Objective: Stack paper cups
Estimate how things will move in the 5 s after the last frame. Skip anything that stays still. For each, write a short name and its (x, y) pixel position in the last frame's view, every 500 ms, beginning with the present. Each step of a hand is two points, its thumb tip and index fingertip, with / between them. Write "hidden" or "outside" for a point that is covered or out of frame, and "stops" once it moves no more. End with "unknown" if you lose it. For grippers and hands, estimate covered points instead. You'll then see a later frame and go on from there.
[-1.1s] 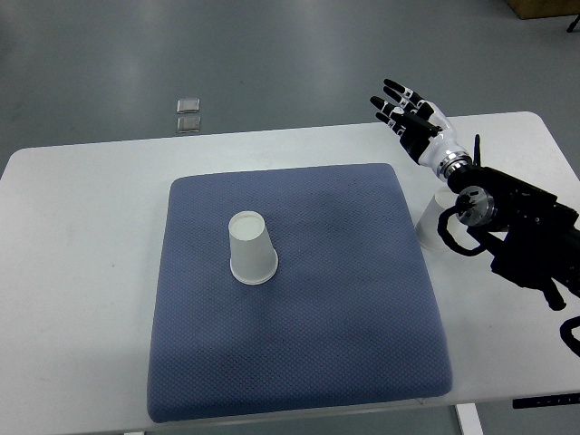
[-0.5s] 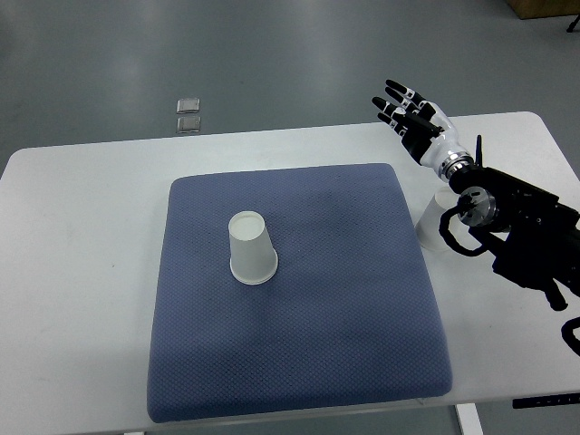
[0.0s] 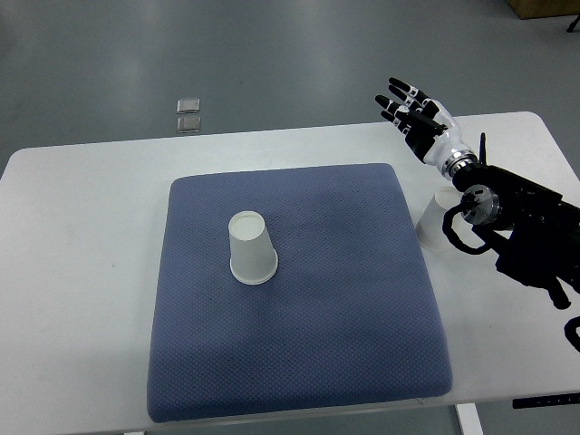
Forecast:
five-fingered robot hand: (377, 98)/(391, 80) (422, 51)/(436, 24) (457, 136)/(443, 102) (486, 188)/(451, 160) (461, 203)/(426, 176) (446, 223)/(413, 195) (446, 228)/(417, 199) (446, 233)/(418, 204) (449, 234)/(424, 204) (448, 233)/(424, 204) (442, 233)/(420, 205)

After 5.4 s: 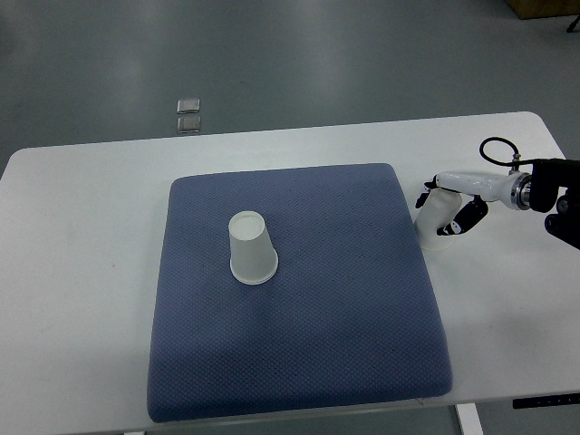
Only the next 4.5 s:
white paper cup: (438, 218) (391, 174) (338, 146) (269, 184) (252, 203) (248, 212) (244, 219) (252, 246) stops
five-fingered robot hand: (438, 233)/(417, 207) (395, 188)/(368, 163) (345, 161)/(312, 137) (279, 198)/(240, 180) (262, 215)/(222, 200) (257, 225)/(218, 209) (257, 224)/(216, 210) (273, 197)/(232, 175) (349, 75)/(322, 35) (456, 23)/(473, 6)

